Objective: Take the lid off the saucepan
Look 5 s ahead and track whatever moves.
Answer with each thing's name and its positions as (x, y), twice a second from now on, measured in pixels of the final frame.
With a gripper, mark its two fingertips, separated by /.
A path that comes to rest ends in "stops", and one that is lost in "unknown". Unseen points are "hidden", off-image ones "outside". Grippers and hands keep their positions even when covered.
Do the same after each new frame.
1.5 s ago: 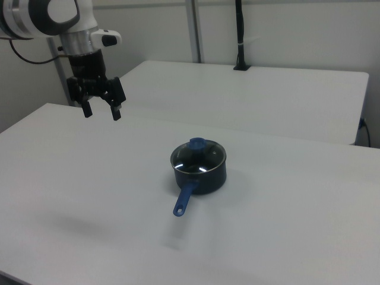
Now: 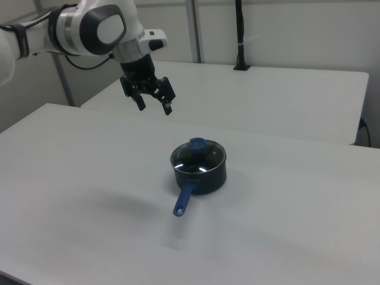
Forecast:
glass lid with blue knob: (198, 156) (198, 156) (198, 156) (198, 156) (198, 155) (199, 151) (199, 146) (174, 145) (149, 144) (130, 146) (123, 157)
gripper: (169, 113)/(145, 110) (197, 132)/(174, 127) (211, 147)/(188, 142) (213, 149)/(191, 144) (211, 148)/(193, 145) (209, 148)/(194, 146) (209, 137)/(194, 135) (192, 131)/(176, 129) (160, 127)/(145, 126) (133, 140)/(118, 140) (128, 151)/(113, 151)

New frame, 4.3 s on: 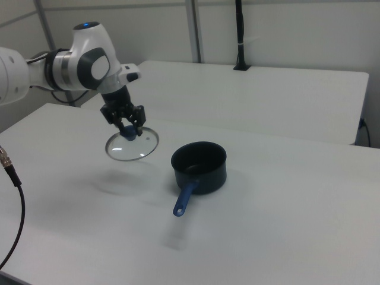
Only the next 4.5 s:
glass lid with blue knob: (132, 143) (125, 153) (117, 164) (109, 174) (103, 184) (101, 194) (99, 203) stops
gripper: (140, 135)/(125, 134) (129, 150)/(114, 149) (128, 154)/(113, 153) (122, 159)/(106, 159) (107, 181)/(91, 181) (106, 192)/(90, 192) (107, 194)/(89, 195) (110, 180)/(86, 180) (112, 138)/(87, 136) (124, 126)/(98, 122)

